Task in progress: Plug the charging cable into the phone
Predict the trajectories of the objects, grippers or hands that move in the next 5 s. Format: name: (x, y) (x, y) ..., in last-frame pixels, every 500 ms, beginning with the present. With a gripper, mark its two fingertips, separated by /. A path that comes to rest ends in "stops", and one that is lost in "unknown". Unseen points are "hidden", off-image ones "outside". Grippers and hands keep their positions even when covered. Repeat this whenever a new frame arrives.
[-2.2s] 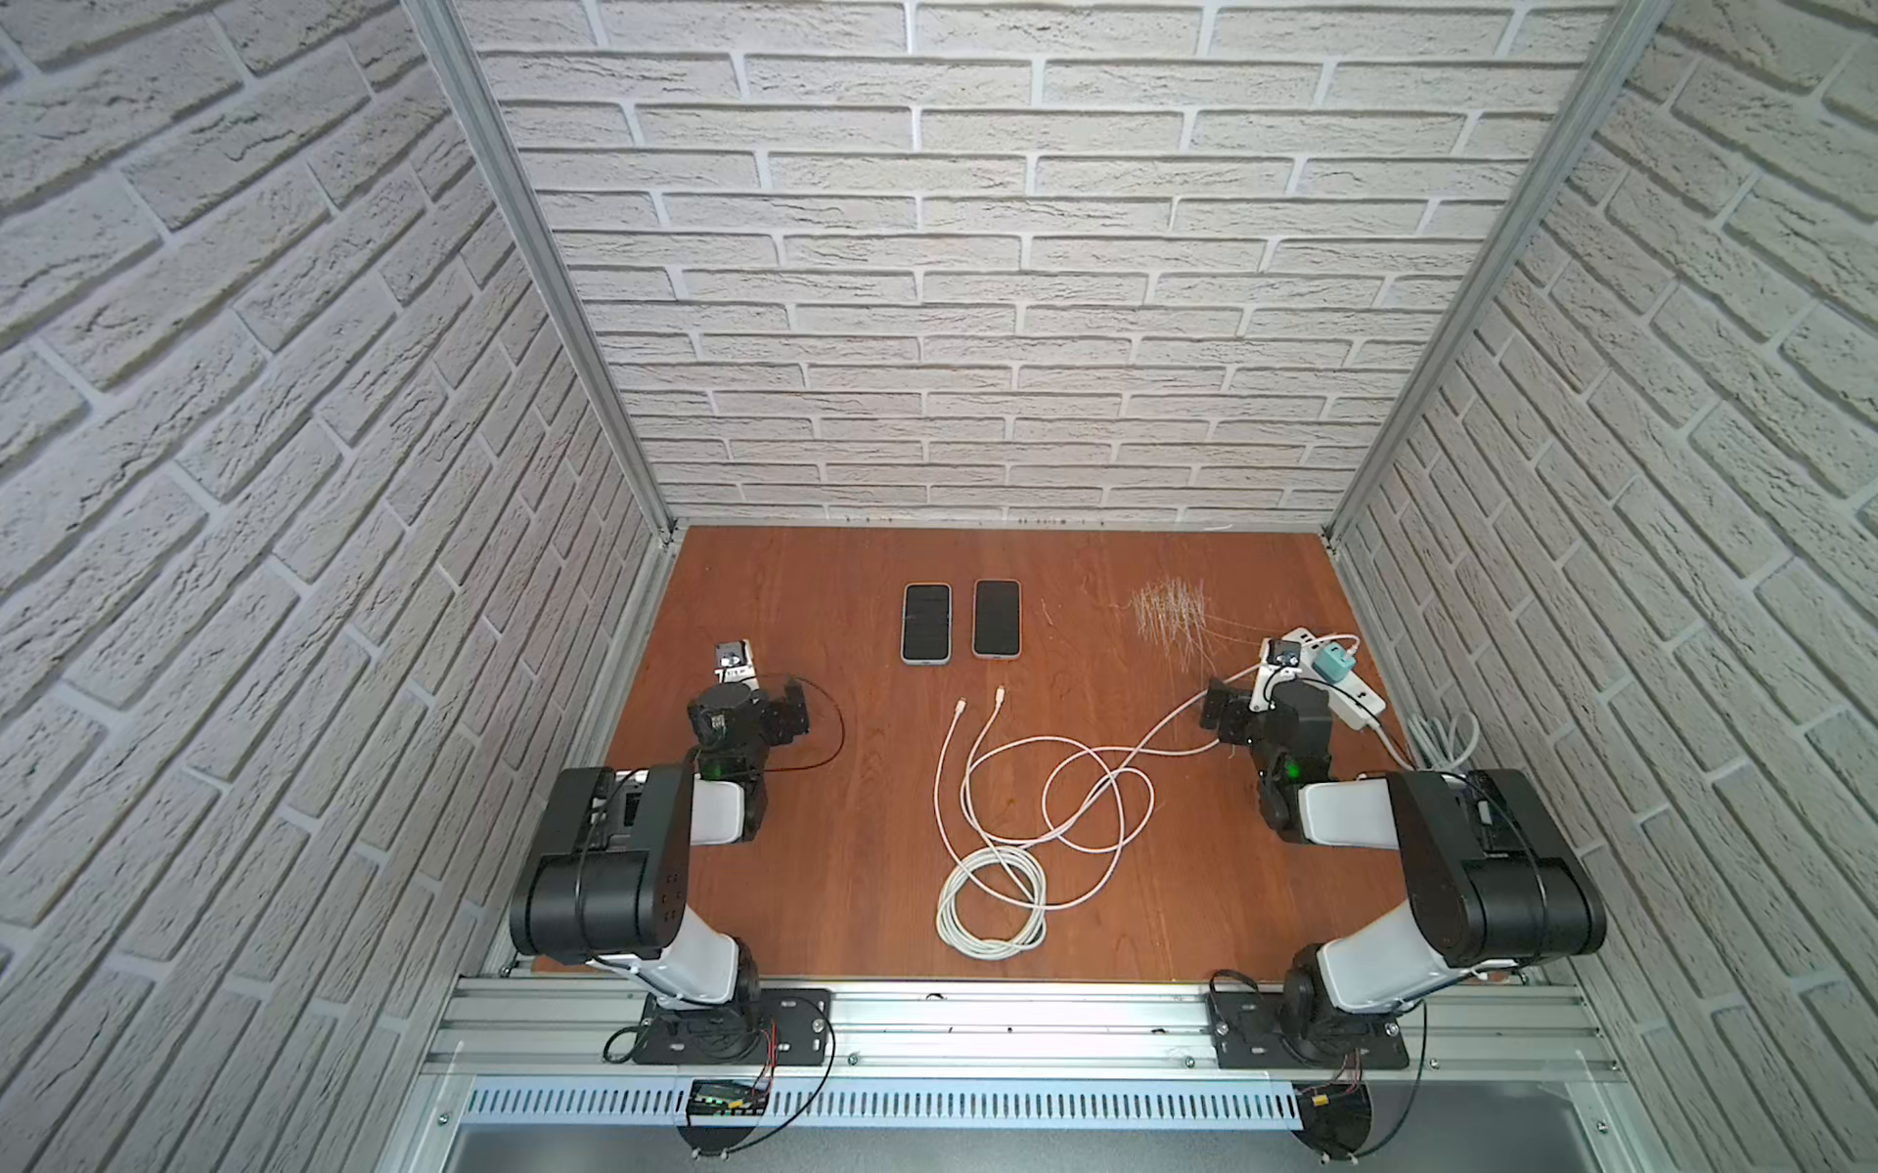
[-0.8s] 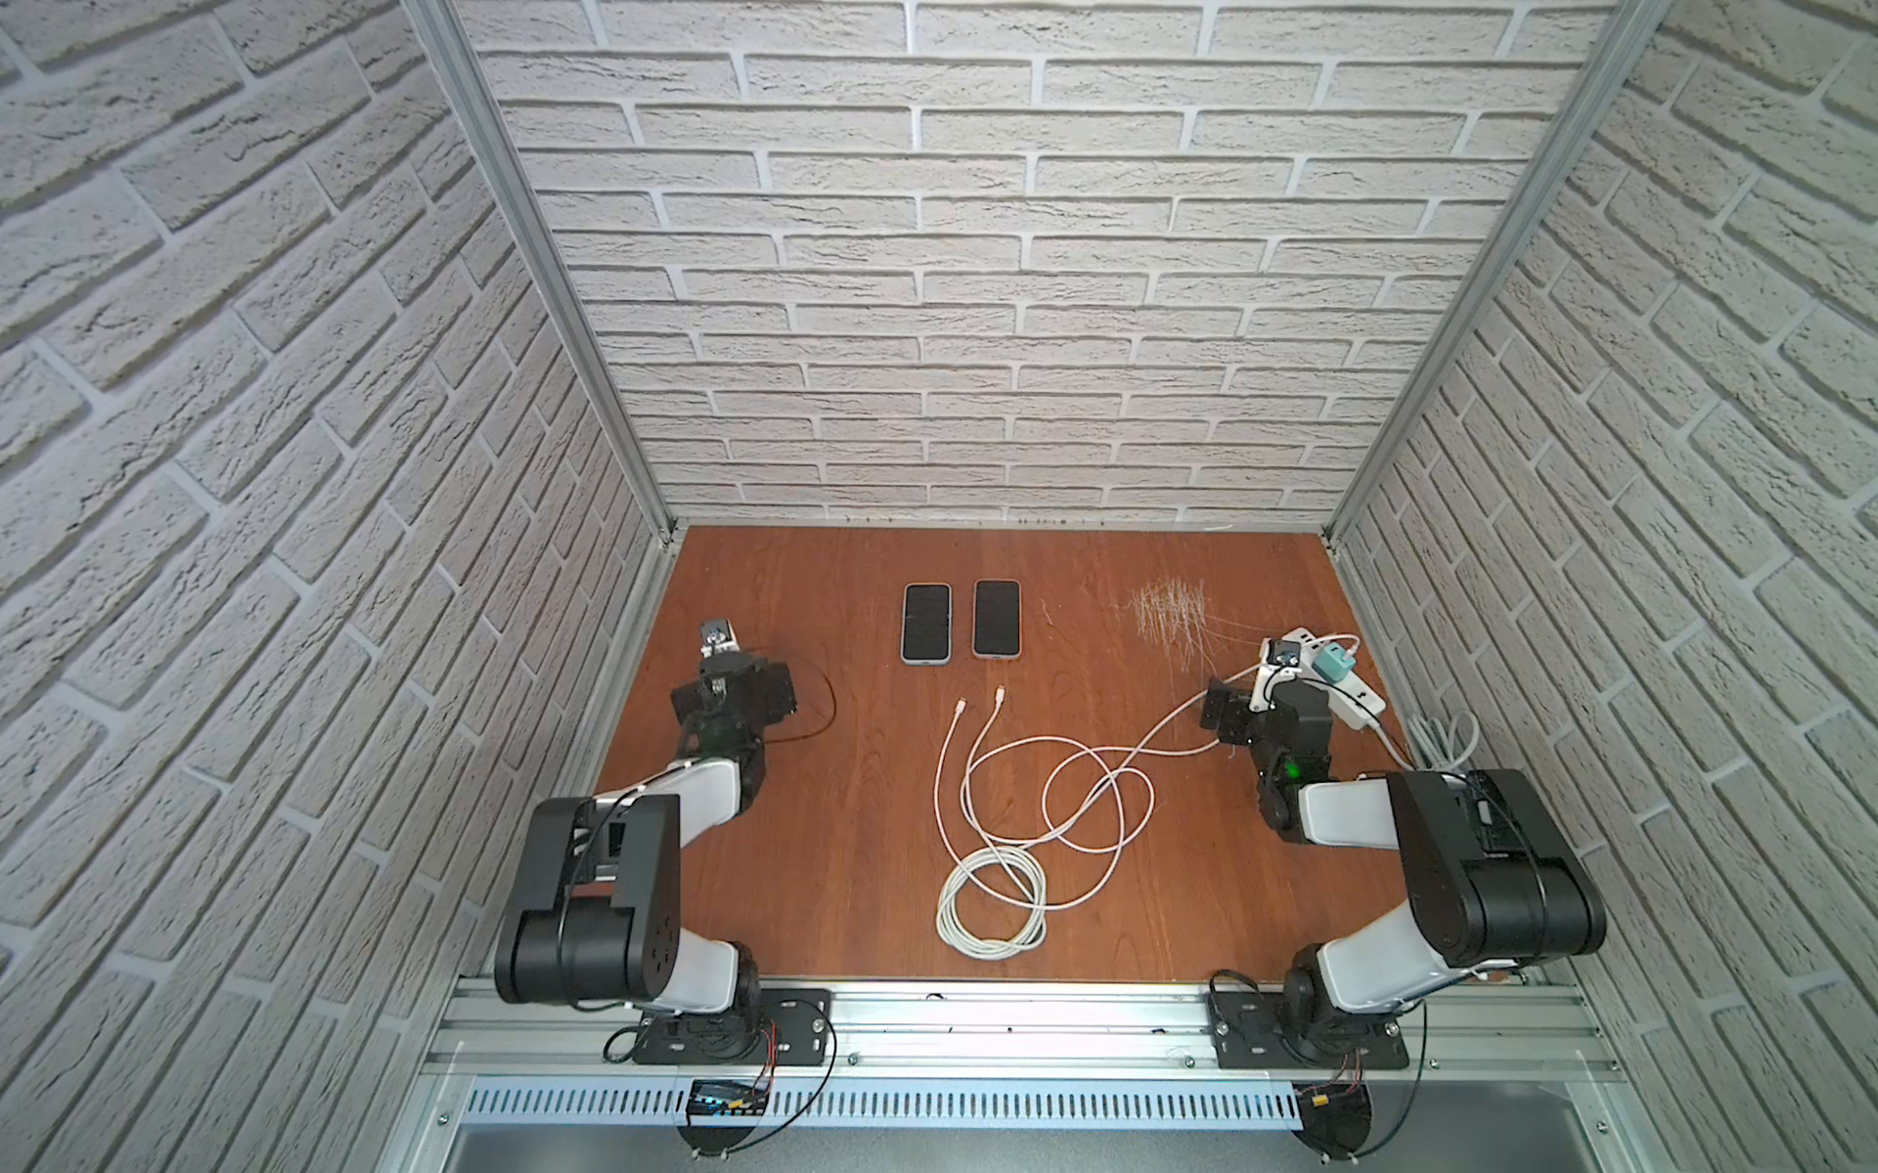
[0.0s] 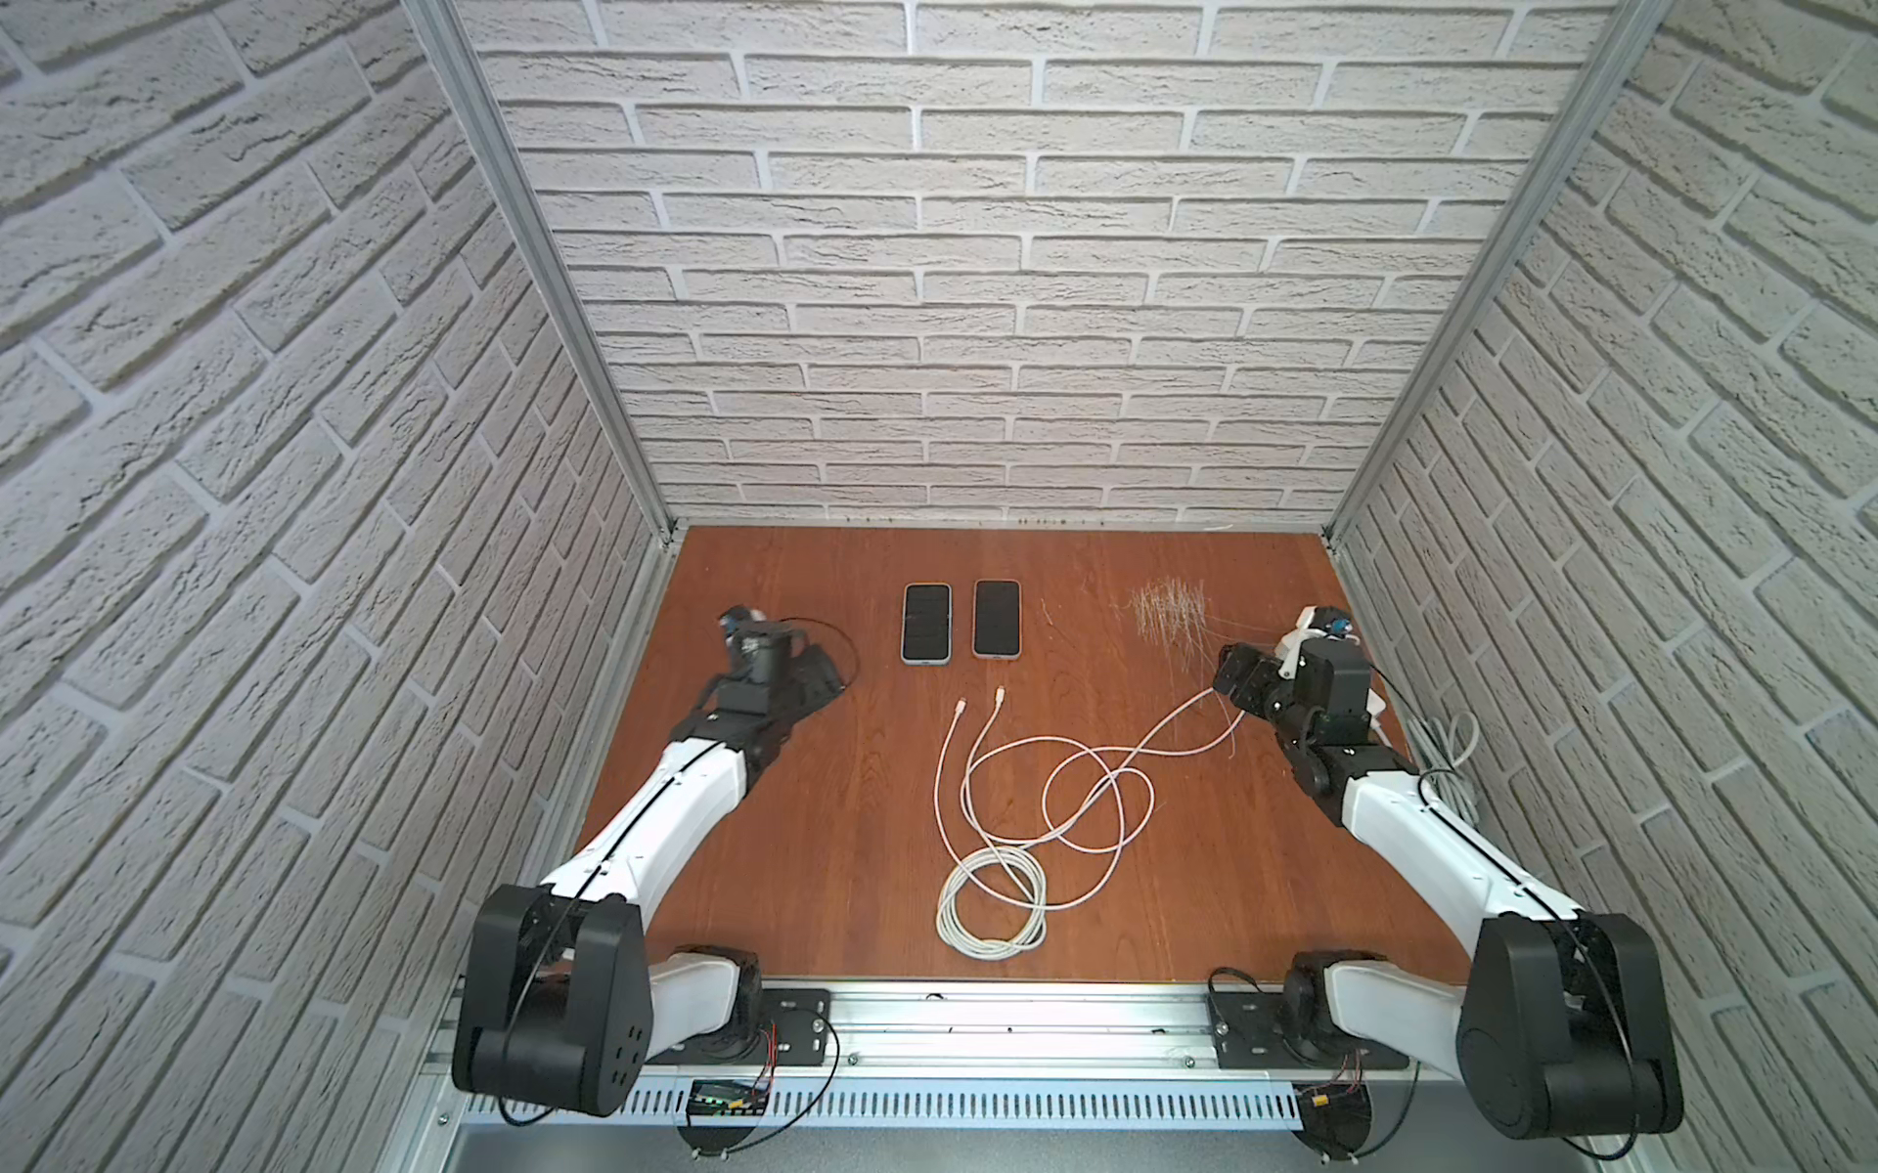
left gripper: (825, 660)/(839, 686) (936, 676)/(954, 694) (952, 700)/(978, 709) (966, 723)/(998, 723) (973, 730)/(1000, 730) (987, 725)/(997, 728) (1002, 711)/(1005, 723) (1009, 724)/(1012, 736) stops
right gripper: (1224, 651)/(1215, 683) (1206, 670)/(1200, 699) (1206, 672)/(1200, 702) (1206, 674)/(1200, 704) (1206, 674)/(1200, 704) (1195, 672)/(1193, 704) (1154, 666)/(1165, 704) (1053, 689)/(1059, 704) (1033, 683)/(1039, 701) stops

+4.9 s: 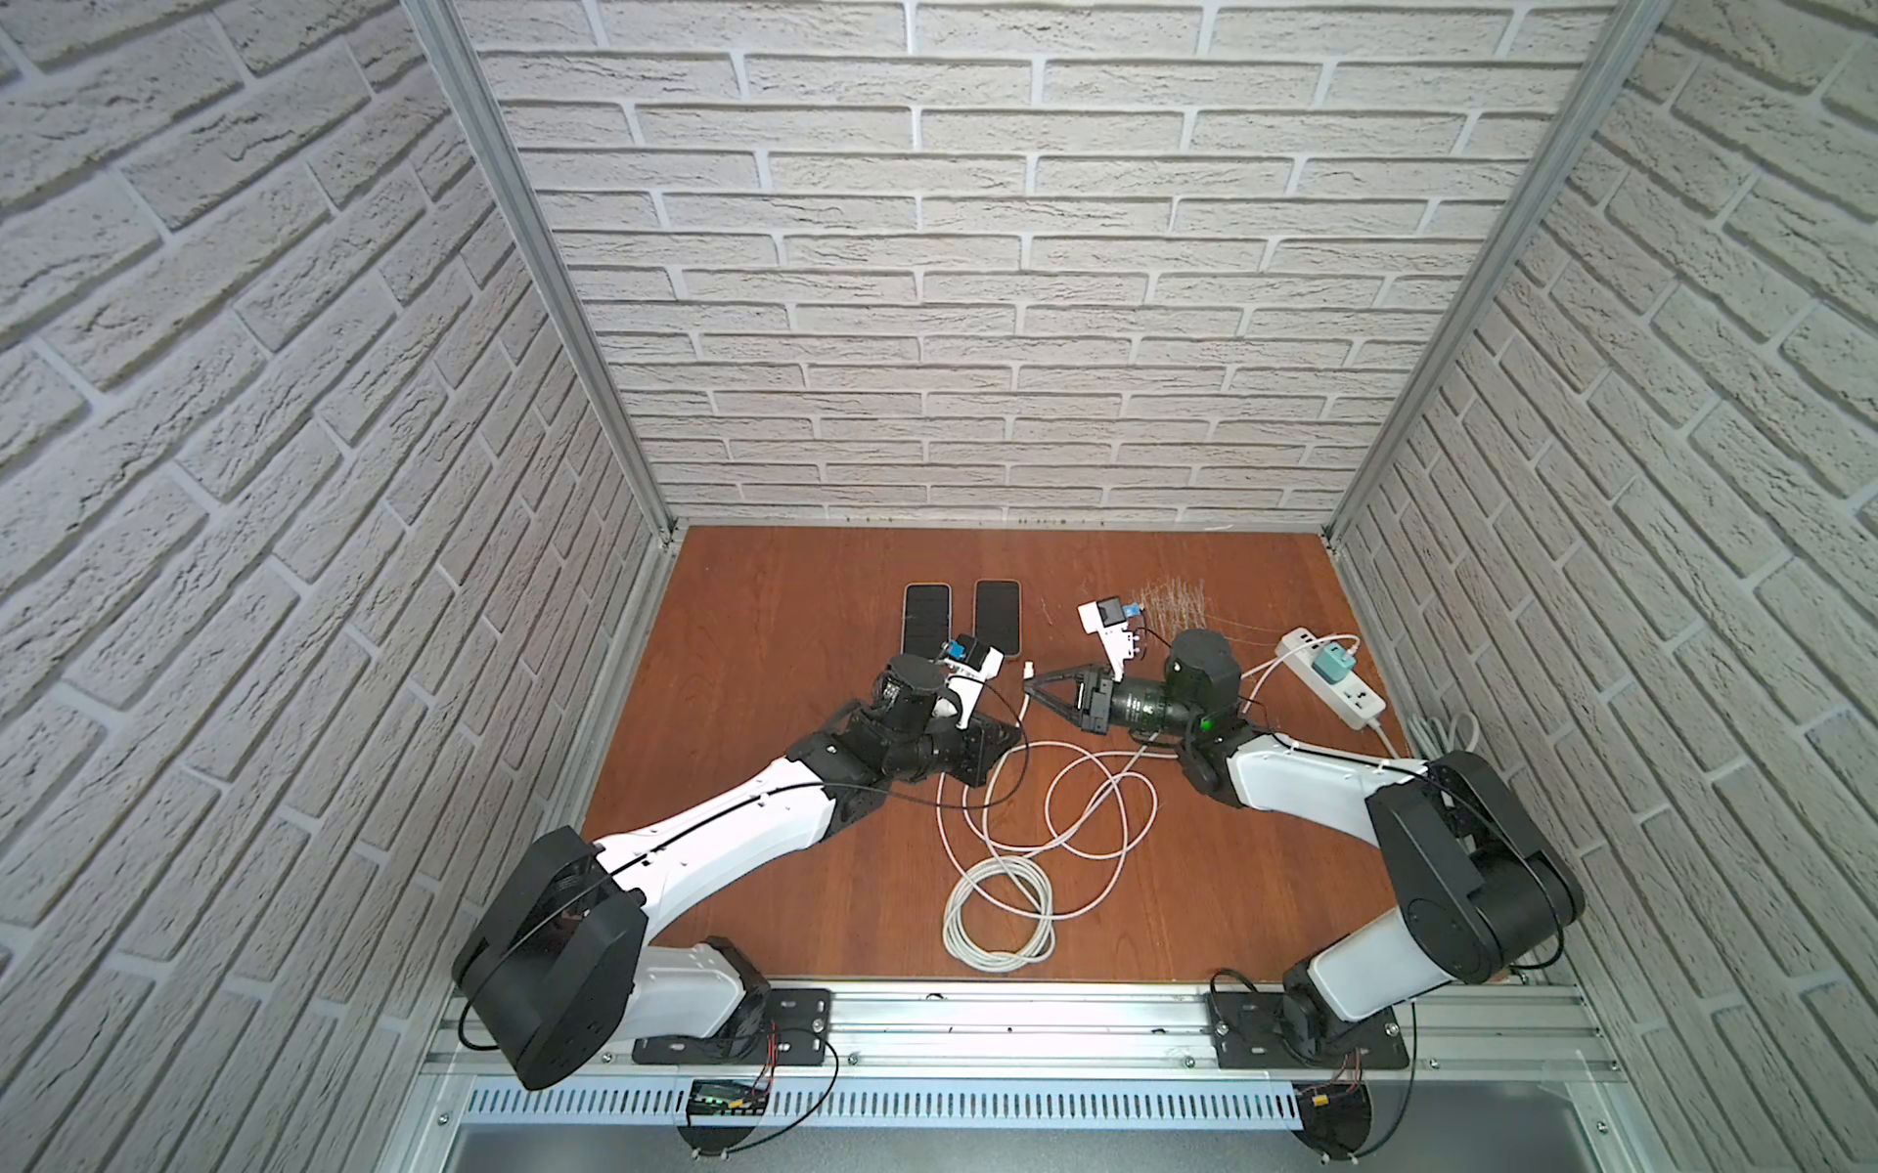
black smartphone: (998, 616) (998, 616) (998, 616) (998, 616) (998, 616) (998, 616) (997, 616) (997, 626) (1009, 663) (1021, 698) (1017, 697)
left gripper: (1012, 727)/(1015, 739) (997, 706)/(1000, 731) (972, 650)/(990, 669) (970, 612)/(1016, 611) (971, 622)/(1024, 622) (974, 630)/(1028, 630) (977, 636)/(1032, 637) (977, 639)/(1029, 646) (989, 671)/(1041, 680) (999, 700)/(1050, 707) (994, 683)/(1047, 683)

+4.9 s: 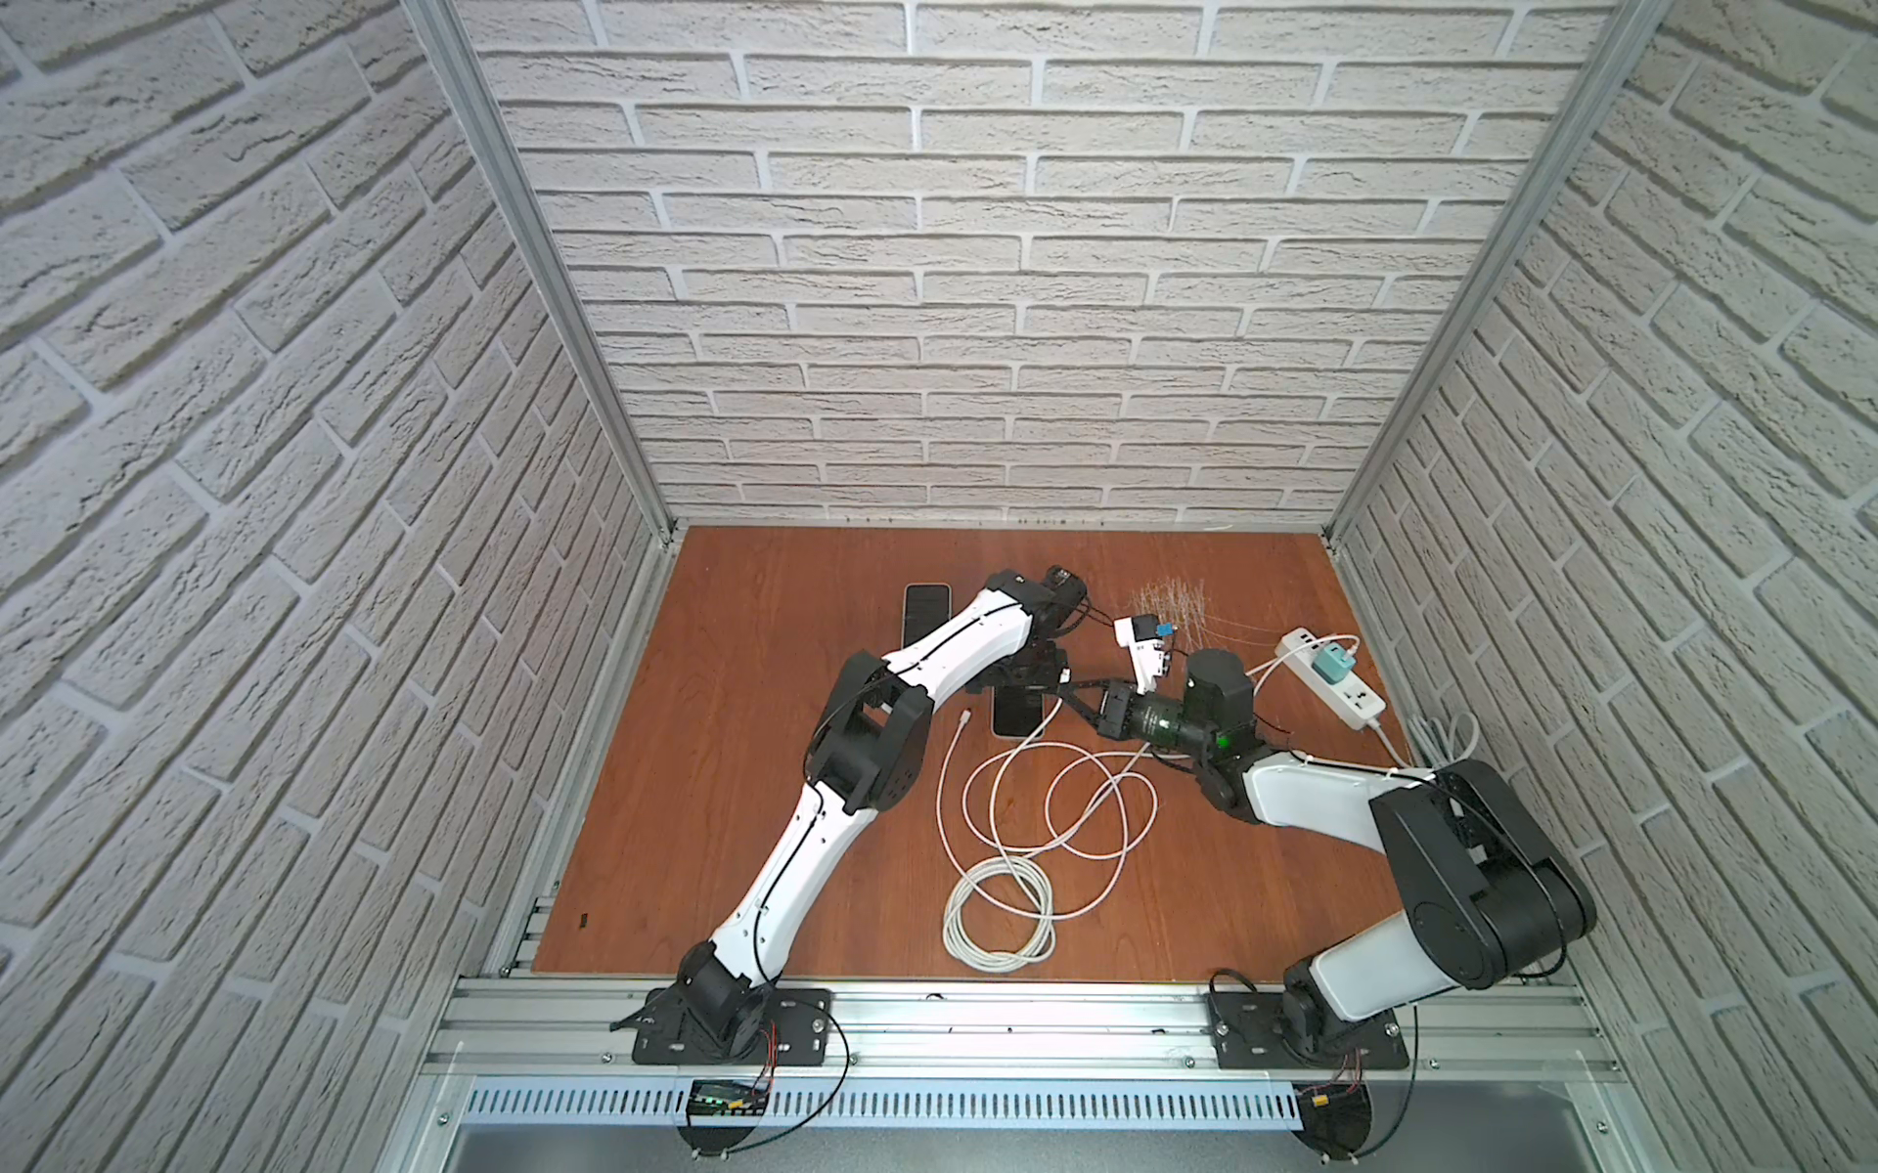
black smartphone: (1018, 698) (1013, 695) (1010, 677) (1000, 633) (992, 598) stops
left gripper: (995, 683)/(1048, 683) (990, 681)/(1043, 681) (986, 665)/(1039, 665) (975, 623)/(1028, 617) (965, 589)/(1018, 578) (965, 589)/(1018, 578) (965, 589)/(1018, 581) (971, 590)/(1024, 584) stops
right gripper: (1059, 683)/(1062, 692) (1059, 683)/(1062, 692) (1057, 686)/(1060, 695) (1036, 688)/(1039, 697) (1015, 689)/(1018, 698) (1012, 689)/(1015, 698) (1009, 686)/(1012, 695) (998, 674)/(1001, 683) (999, 668)/(1002, 677) stops

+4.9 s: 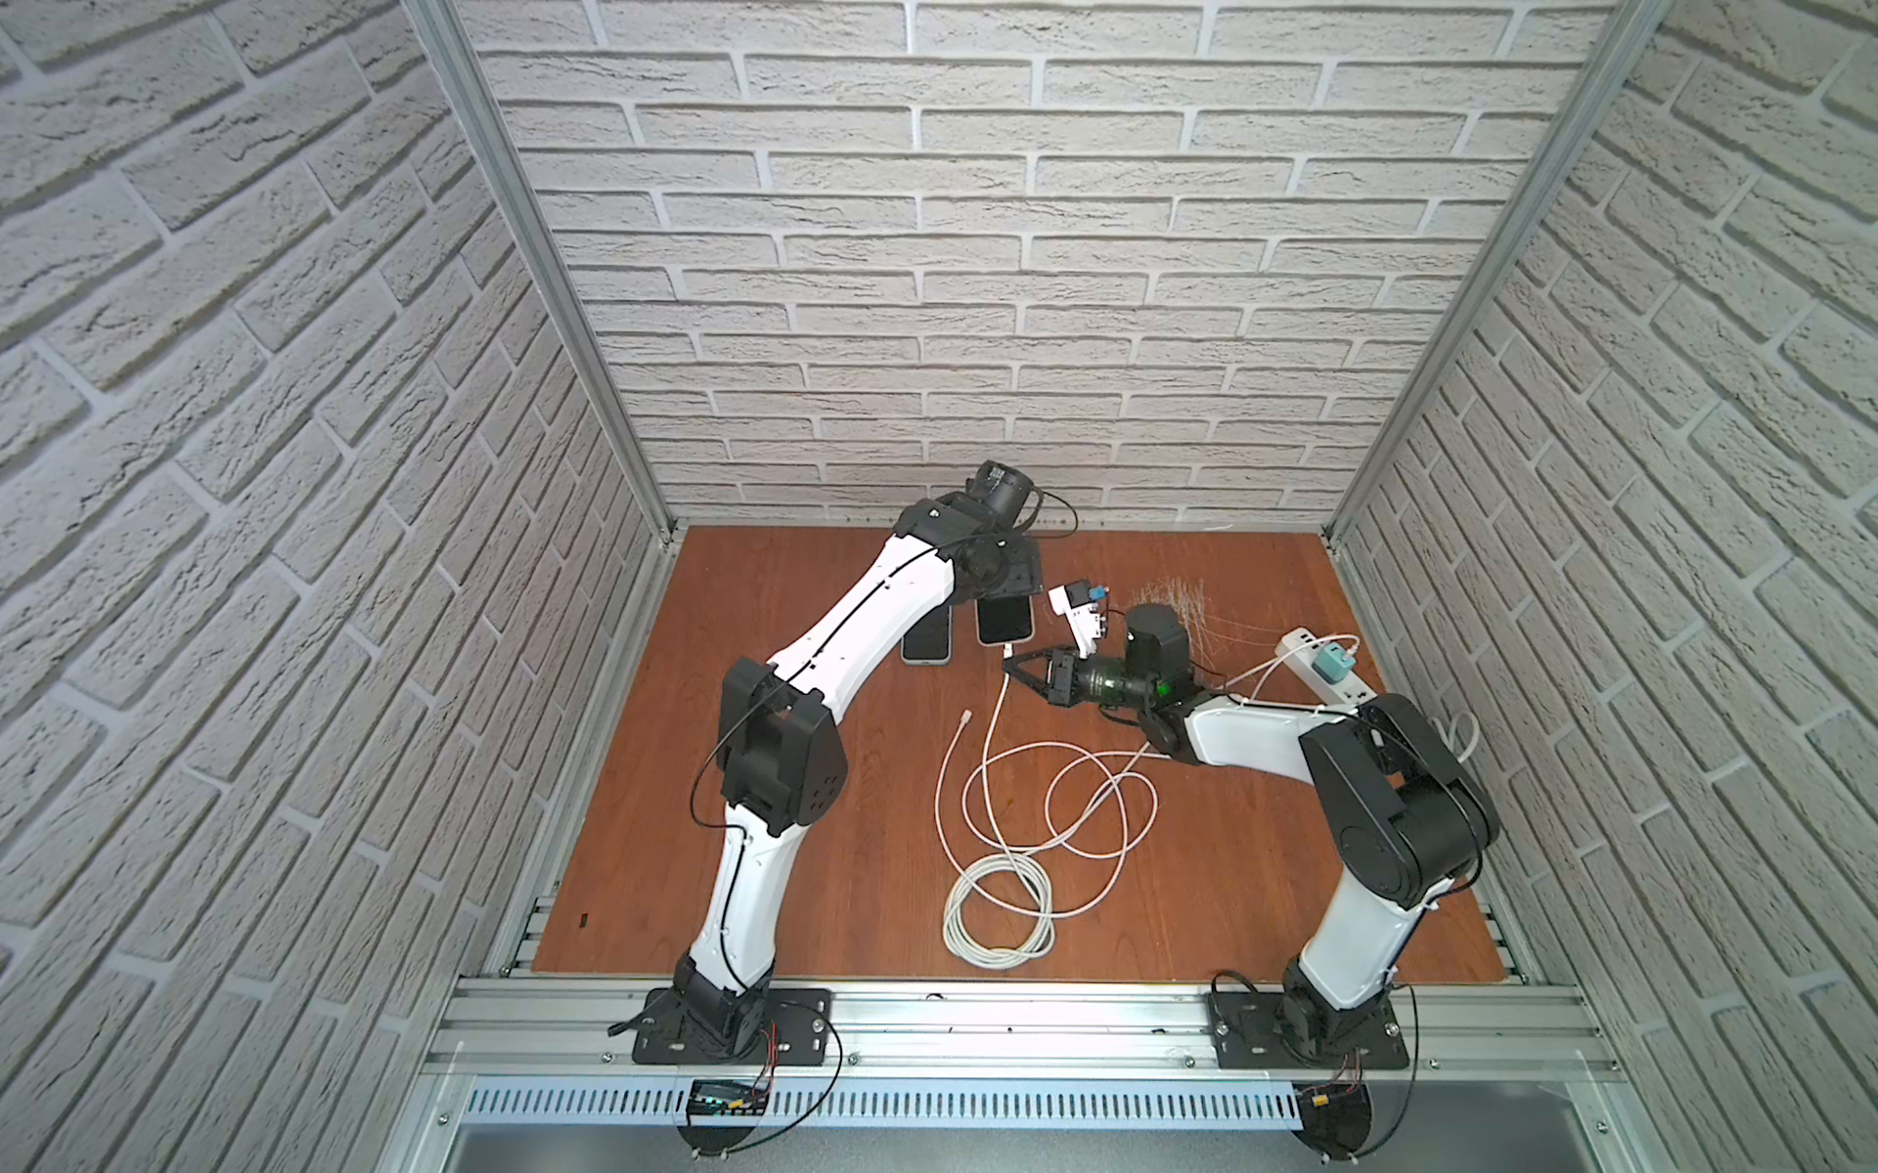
black smartphone: (1004, 604) (1004, 607) (1005, 611) (1009, 615) (1012, 621) (1018, 638) (1018, 645) (1010, 648) (1007, 644) (1026, 667) (1042, 694)
left gripper: (977, 595)/(1030, 592) (977, 598)/(1030, 595) (979, 602)/(1032, 599) (983, 607)/(1035, 604) (986, 613)/(1039, 612) (991, 629)/(1044, 629) (992, 636)/(1045, 636) (984, 636)/(1037, 636) (983, 628)/(1036, 634) (1011, 644)/(1053, 667) (1037, 667)/(1065, 705)
right gripper: (1004, 660)/(1006, 669) (1004, 660)/(1006, 669) (1004, 663)/(1006, 672) (1006, 668)/(1009, 677) (1009, 674)/(1012, 683) (1015, 688)/(1018, 697) (1015, 695)/(1018, 703) (1029, 676)/(1032, 693) (1065, 695)/(1066, 711) (1112, 734)/(1110, 750) (1134, 764)/(1131, 780)

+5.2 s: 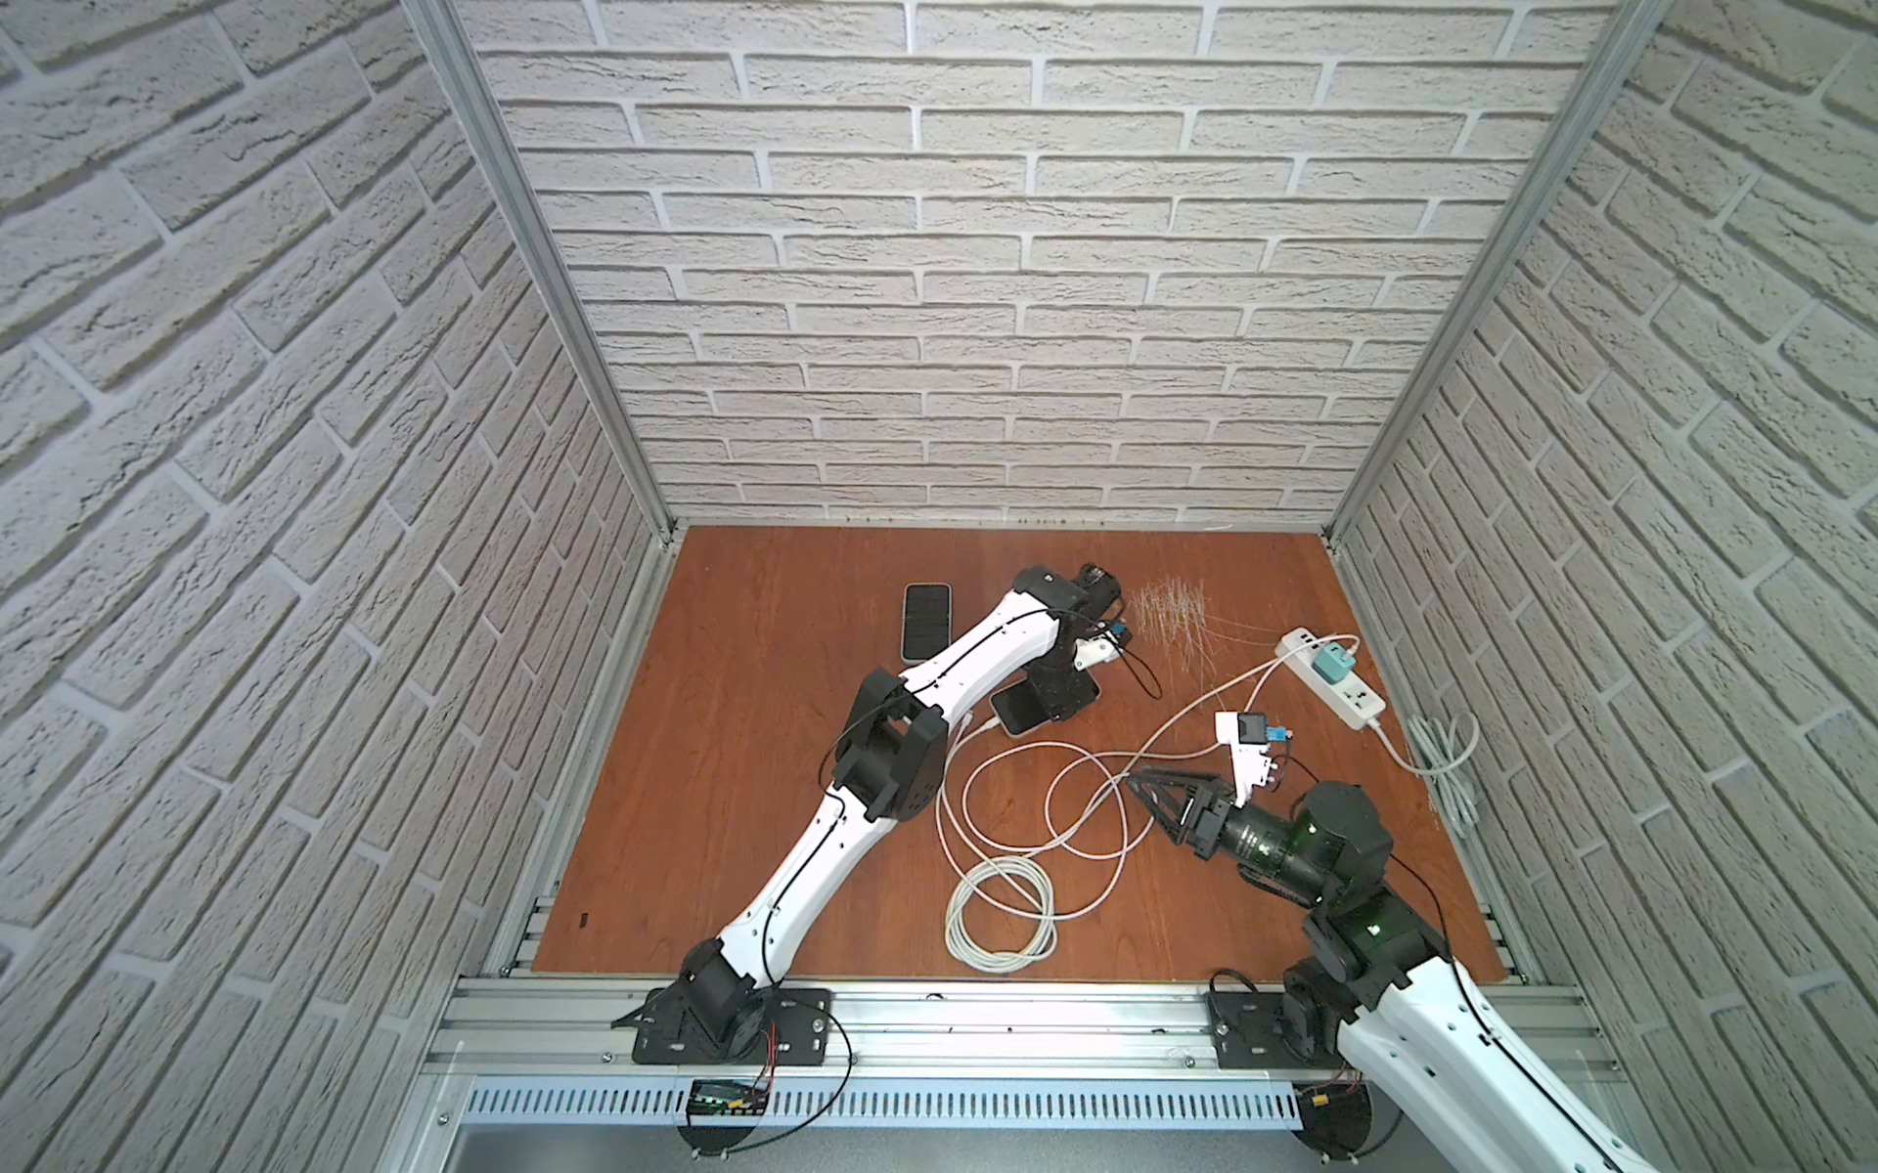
left gripper: (1042, 674)/(1065, 716) (1045, 680)/(1065, 721) (1045, 677)/(1067, 723) (1046, 666)/(1073, 711) (992, 698)/(1022, 719) (898, 761)/(931, 749) (911, 795)/(946, 784) (929, 798)/(964, 786) (931, 770)/(967, 762) (933, 741)/(968, 736) (938, 730)/(972, 724)

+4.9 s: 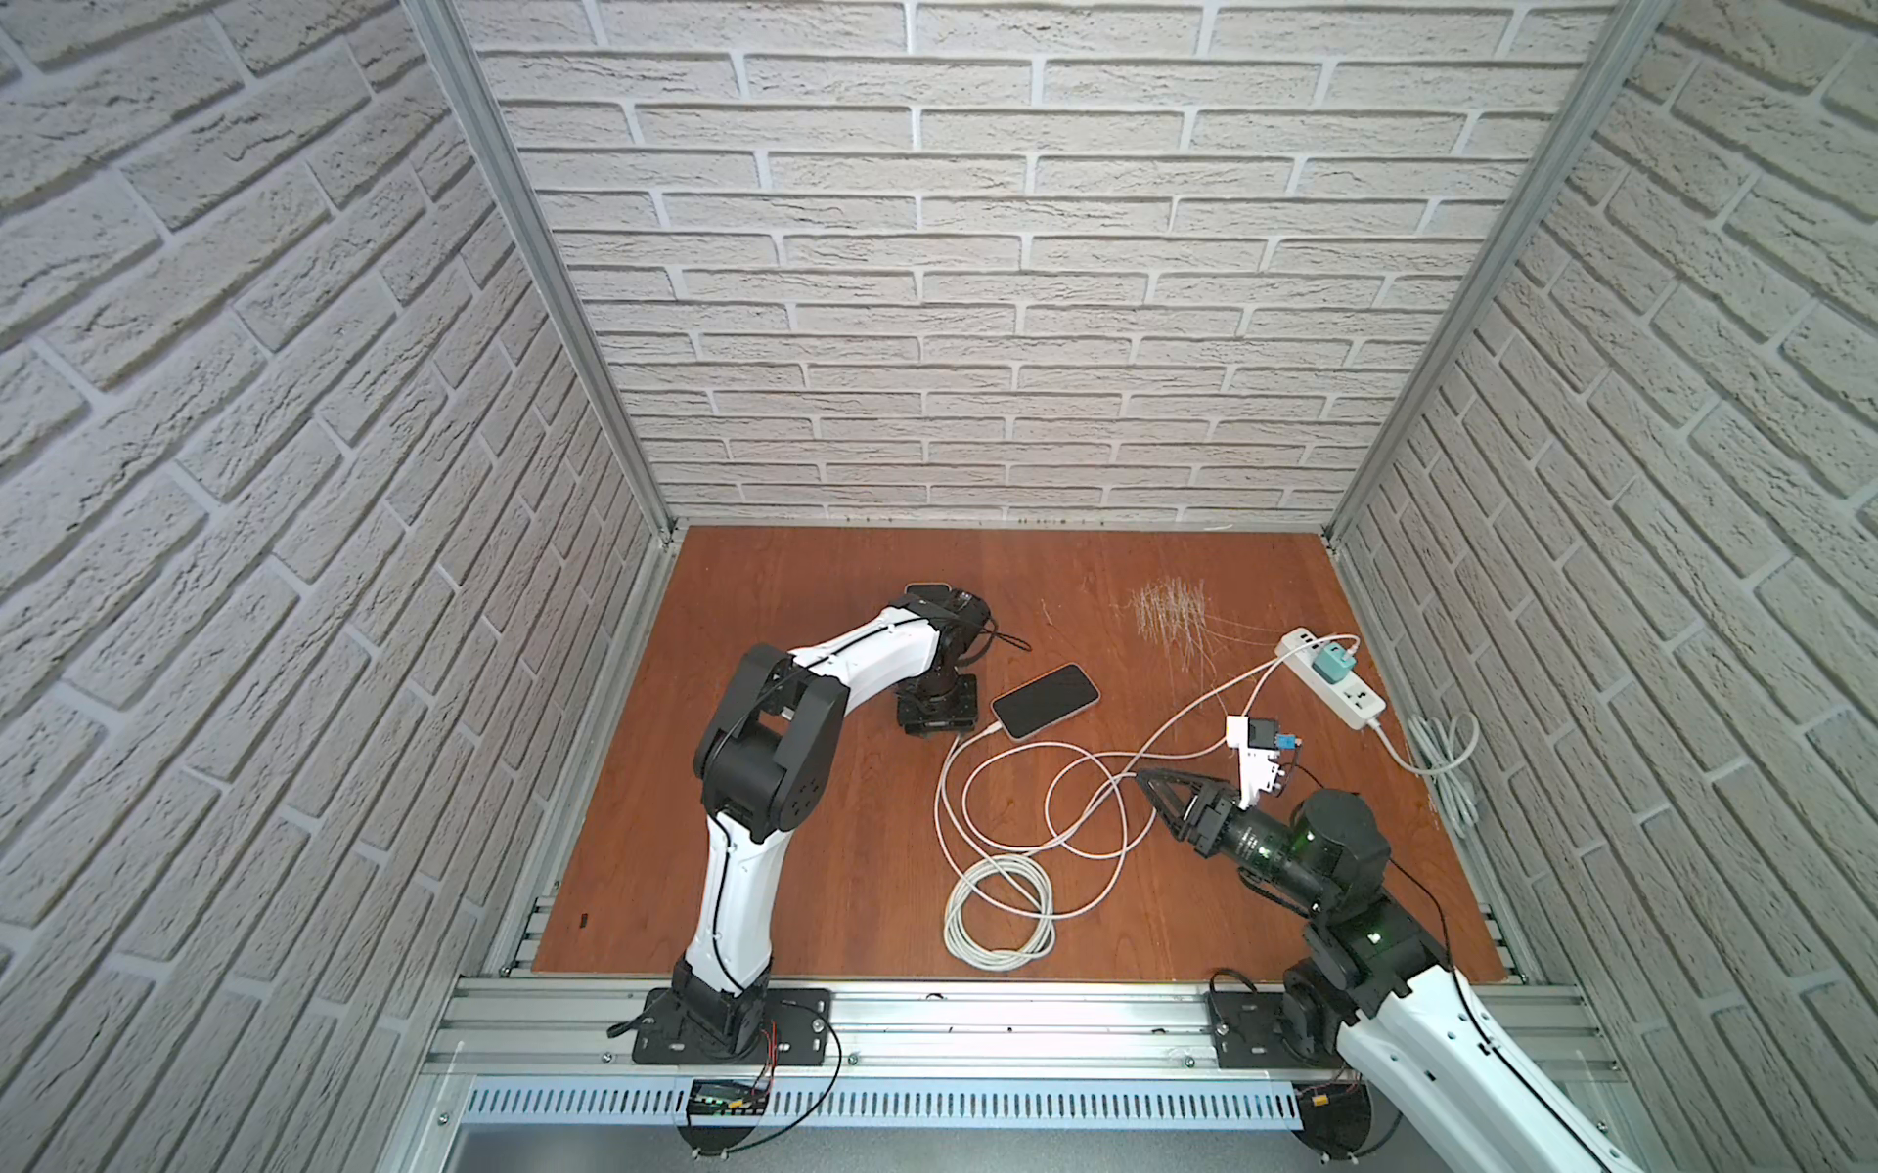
left gripper: (936, 730)/(971, 724) (945, 730)/(977, 724) (945, 730)/(977, 727) (948, 719)/(983, 716) (950, 721)/(983, 718) (957, 725)/(969, 725) (933, 729)/(944, 729) (886, 744)/(898, 744) (876, 743)/(888, 739) (892, 727)/(904, 721) (901, 721)/(913, 716)
right gripper: (1138, 771)/(1136, 786) (1138, 771)/(1136, 786) (1138, 771)/(1136, 786) (1138, 771)/(1136, 786) (1138, 771)/(1136, 786) (1138, 771)/(1136, 786) (1138, 771)/(1136, 786) (1138, 771)/(1136, 786) (1125, 766)/(1122, 782) (1021, 730)/(1018, 751) (933, 748)/(930, 762)

